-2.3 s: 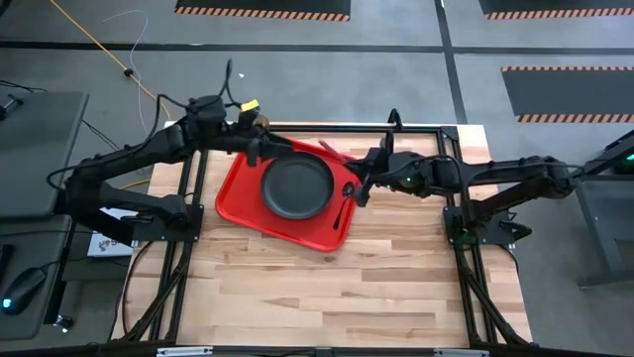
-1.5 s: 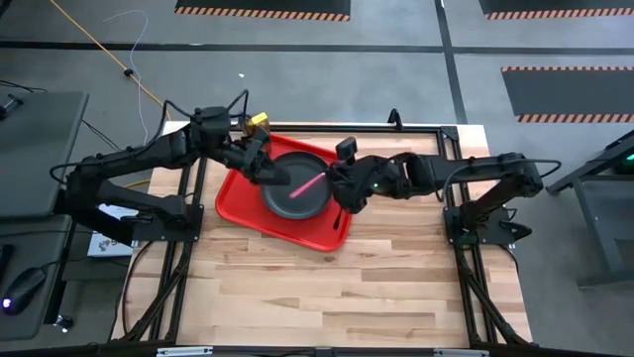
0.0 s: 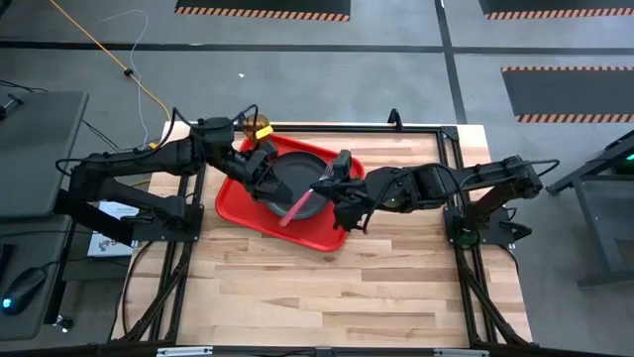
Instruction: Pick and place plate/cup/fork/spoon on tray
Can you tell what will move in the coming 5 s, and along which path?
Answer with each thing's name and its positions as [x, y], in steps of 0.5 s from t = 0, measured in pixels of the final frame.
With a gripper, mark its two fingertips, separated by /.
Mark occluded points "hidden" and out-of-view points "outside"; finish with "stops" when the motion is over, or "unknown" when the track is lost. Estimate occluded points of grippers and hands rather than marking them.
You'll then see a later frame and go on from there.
fork with pink handle: [306, 194] [306, 191] [304, 185] [303, 179] [303, 173] [289, 154] [258, 116] [243, 103] [256, 127] [273, 148] [286, 161]
robot's left gripper: [291, 204]/[292, 197] [292, 206]/[293, 199] [290, 216]/[291, 209] [296, 213]/[296, 207] [296, 206]/[296, 205] [289, 177]/[289, 176] [260, 135]/[260, 135] [249, 139]/[249, 139] [265, 159]/[265, 159] [277, 178]/[277, 178] [288, 189]/[288, 189]
robot's right gripper: [314, 187]/[314, 187] [313, 183]/[313, 183] [313, 177]/[313, 177] [311, 179]/[311, 179] [311, 175]/[311, 175] [316, 178]/[316, 166] [343, 163]/[347, 147] [340, 178]/[345, 166] [320, 182]/[321, 175] [310, 178]/[311, 170] [310, 166]/[311, 159]

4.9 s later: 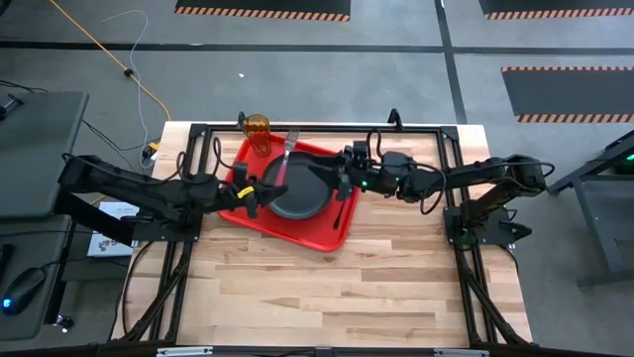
fork with pink handle: [285, 161] [286, 161] [288, 162] [289, 163] [290, 164] [292, 166] [292, 167] [296, 168] [301, 175] [305, 184] [309, 194]
robot's left gripper: [287, 189]/[287, 189] [288, 190]/[288, 191] [289, 191]/[289, 192] [289, 191]/[289, 191] [289, 193]/[289, 193] [290, 195]/[290, 196] [290, 196]/[290, 197] [290, 199]/[290, 201] [280, 180]/[279, 184] [268, 162]/[265, 170] [267, 159]/[263, 168]
robot's right gripper: [310, 166]/[311, 159] [309, 167]/[311, 160] [309, 168]/[311, 161] [309, 168]/[311, 161] [311, 161]/[314, 155] [291, 159]/[295, 152] [294, 155]/[296, 151] [296, 154]/[296, 154] [316, 156]/[316, 156] [321, 180]/[321, 180] [319, 184]/[319, 184]

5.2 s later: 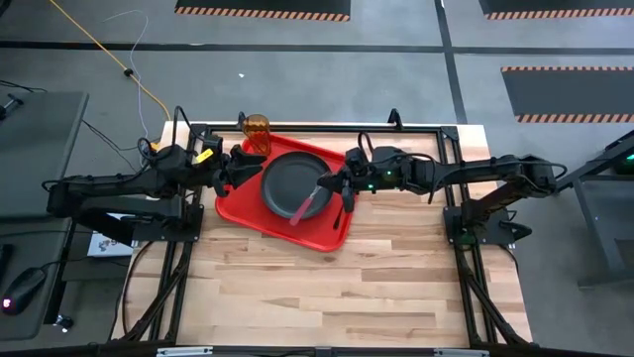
fork with pink handle: [311, 198] [311, 198] [311, 198] [297, 196] [274, 207] [318, 217] [338, 215] [337, 208] [336, 201] [336, 197] [335, 195]
robot's left gripper: [267, 159]/[263, 168] [267, 159]/[263, 168] [267, 159]/[263, 168] [266, 157]/[261, 165] [240, 138]/[226, 147] stops
robot's right gripper: [318, 183]/[318, 183] [318, 183]/[318, 183] [318, 183]/[318, 183] [308, 181]/[308, 181] [265, 193]/[265, 193] [318, 204]/[318, 204] [340, 200]/[340, 200] [340, 193]/[340, 193] [342, 186]/[342, 186] [342, 183]/[342, 183] [343, 181]/[343, 181]

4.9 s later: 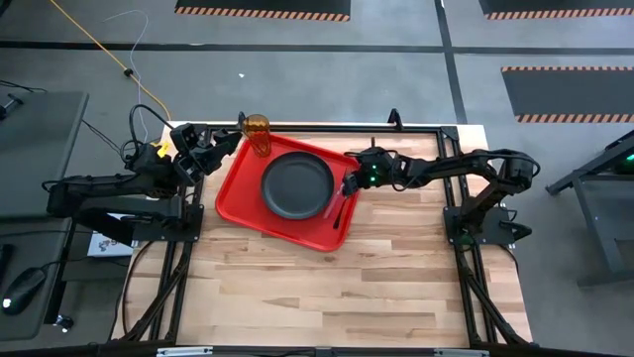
robot's left gripper: [242, 135]/[230, 144] [242, 135]/[230, 144] [242, 135]/[230, 144] [242, 135]/[230, 144] [242, 136]/[230, 145] [248, 137]/[238, 146] [249, 142]/[239, 151] [251, 158]/[241, 171] [245, 141]/[240, 156] stops
robot's right gripper: [343, 180]/[343, 180] [343, 187]/[345, 186] [339, 186]/[342, 184] [338, 180]/[341, 178] [344, 175]/[348, 173] [363, 175]/[365, 172] [365, 161]/[364, 158] [361, 154]/[360, 151] stops

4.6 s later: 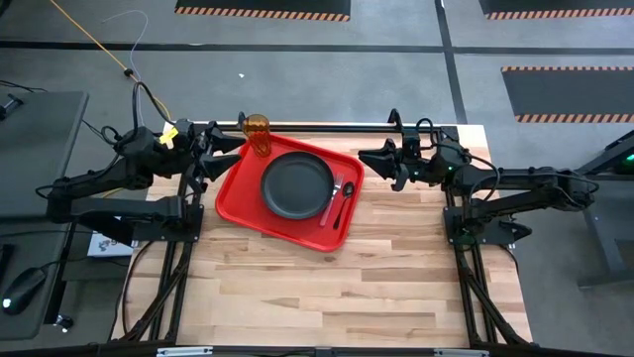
robot's left gripper: [246, 142]/[242, 156] [245, 152]/[242, 160] [253, 190]/[253, 190] [245, 183]/[245, 183] [250, 198]/[250, 198] [253, 220]/[253, 220] stops
robot's right gripper: [360, 157]/[359, 153] [360, 157]/[359, 154] [360, 157]/[359, 154] [359, 157]/[358, 154] [359, 157]/[358, 155] [358, 161]/[357, 159] [358, 163]/[356, 160] [368, 176]/[368, 176] [408, 185]/[408, 185] [413, 186]/[413, 186] [410, 191]/[410, 191]

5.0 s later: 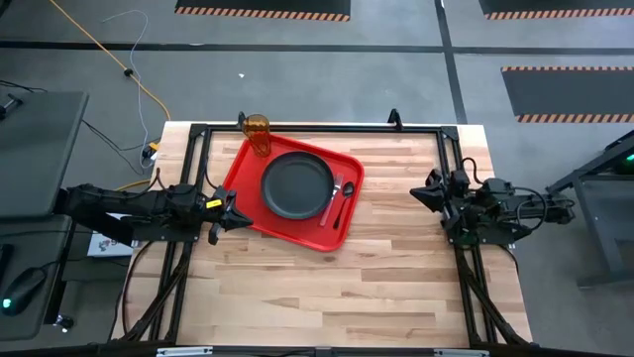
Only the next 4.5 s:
robot's right gripper: [410, 191]/[410, 191] [402, 199]/[402, 199] [398, 211]/[398, 211] stops

